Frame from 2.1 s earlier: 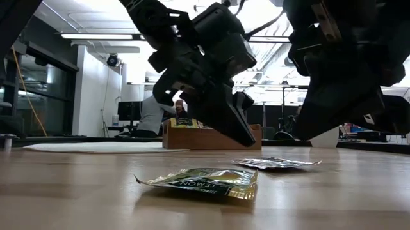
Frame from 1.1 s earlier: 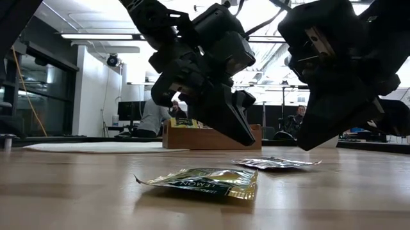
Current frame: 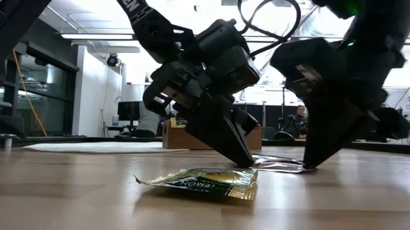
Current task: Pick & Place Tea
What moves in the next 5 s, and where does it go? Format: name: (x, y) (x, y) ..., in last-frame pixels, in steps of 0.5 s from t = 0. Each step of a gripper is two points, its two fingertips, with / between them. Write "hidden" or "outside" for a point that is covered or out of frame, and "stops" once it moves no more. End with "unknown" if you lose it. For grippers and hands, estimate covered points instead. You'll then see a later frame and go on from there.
silver-pink tea packet: (277, 164) (284, 162) (292, 160) (294, 160) (293, 161) (289, 162) (291, 143) (272, 98) (238, 83) (222, 99) (217, 117)
robot's left gripper: (239, 177)/(239, 177) (255, 175)/(255, 175) (262, 174)/(262, 174) (265, 172)/(265, 172) (264, 173)/(264, 173) (259, 164)/(258, 164) (249, 106)/(248, 105) (213, 53)/(212, 52) (196, 39)/(196, 38) (184, 9)/(184, 8) outside
robot's right gripper: (313, 172)/(313, 172) (297, 163)/(297, 163) (301, 125)/(311, 131) (299, 143)/(323, 155) (289, 161)/(308, 170) (306, 170)/(307, 170) (304, 146)/(304, 146) (283, 86)/(283, 86) (240, 68)/(240, 68) (221, 92)/(221, 92) (217, 108)/(217, 108)

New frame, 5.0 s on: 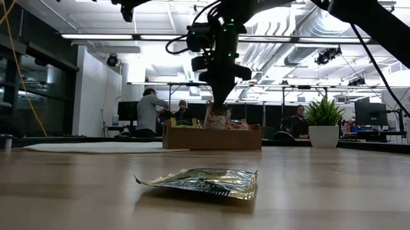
silver-pink tea packet: (217, 117) (217, 120) (217, 123) stops
robot's left gripper: outside outside outside outside outside (129, 15)/(129, 14) (123, 56)/(122, 54) (111, 64)/(110, 62) (111, 66)/(110, 64) (149, 75)/(149, 72) (142, 110)/(143, 108)
robot's right gripper: (217, 108)/(217, 108) (212, 111)/(212, 111) (220, 114)/(220, 114) (214, 114)/(214, 114) (217, 113)/(213, 112) (220, 90)/(217, 90) (217, 65)/(215, 71) (214, 47)/(212, 54) (236, 92)/(236, 92) (274, 122)/(274, 122) (217, 115)/(217, 115)

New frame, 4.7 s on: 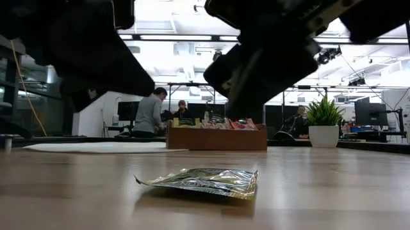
gold lemon tea packet: (202, 183) (200, 184) (197, 185) (192, 184) (177, 170) (168, 162) (169, 162) (170, 162) (170, 162) (170, 162) (167, 161)
robot's left gripper: (150, 95)/(150, 92) (129, 111)/(130, 109) (124, 118)/(124, 115) (112, 129)/(112, 127) (98, 146)/(98, 144) (118, 147)/(120, 145) (127, 162)/(130, 160) (119, 176)/(143, 162) (134, 185)/(160, 169) (143, 181)/(145, 180) (137, 185)/(137, 185)
robot's right gripper: (236, 114)/(236, 114) (223, 132)/(223, 132) (215, 150)/(215, 150) (218, 188)/(218, 188) (190, 173)/(190, 173) (189, 167)/(189, 167) (189, 167)/(189, 167) (188, 167)/(188, 167) (187, 167)/(187, 167) (185, 166)/(185, 166) (200, 129)/(200, 129)

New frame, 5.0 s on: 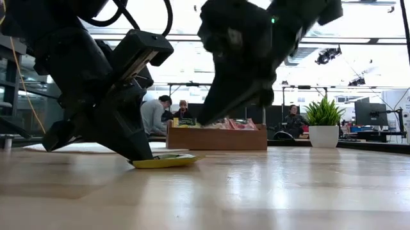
gold lemon tea packet: (167, 161) (161, 158) (172, 132) (182, 106) (185, 105) (183, 121) (183, 125) stops
robot's left gripper: (137, 185)/(137, 185) (148, 164)/(148, 164) (184, 102)/(184, 102) (180, 84)/(180, 84) (177, 101)/(177, 101) (181, 113)/(181, 113) (181, 116)/(179, 118) (182, 107)/(174, 112) (173, 86)/(170, 88) (129, 72)/(128, 69) (132, 62)/(132, 55)
robot's right gripper: (200, 129)/(200, 129) (243, 41)/(243, 42) (269, 32)/(269, 32) (303, 51)/(303, 51) (301, 50)/(302, 50) (299, 49)/(299, 49) (298, 48)/(299, 49) (298, 43)/(298, 44) (327, 14)/(328, 15) (318, 51)/(318, 52) (304, 52)/(304, 53)

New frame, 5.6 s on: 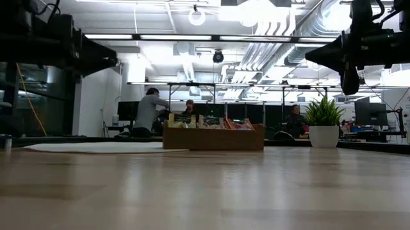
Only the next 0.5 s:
robot's left gripper: (116, 65)/(117, 56) (114, 71)/(112, 71)
robot's right gripper: (304, 56)/(304, 56) (306, 78)/(306, 79)

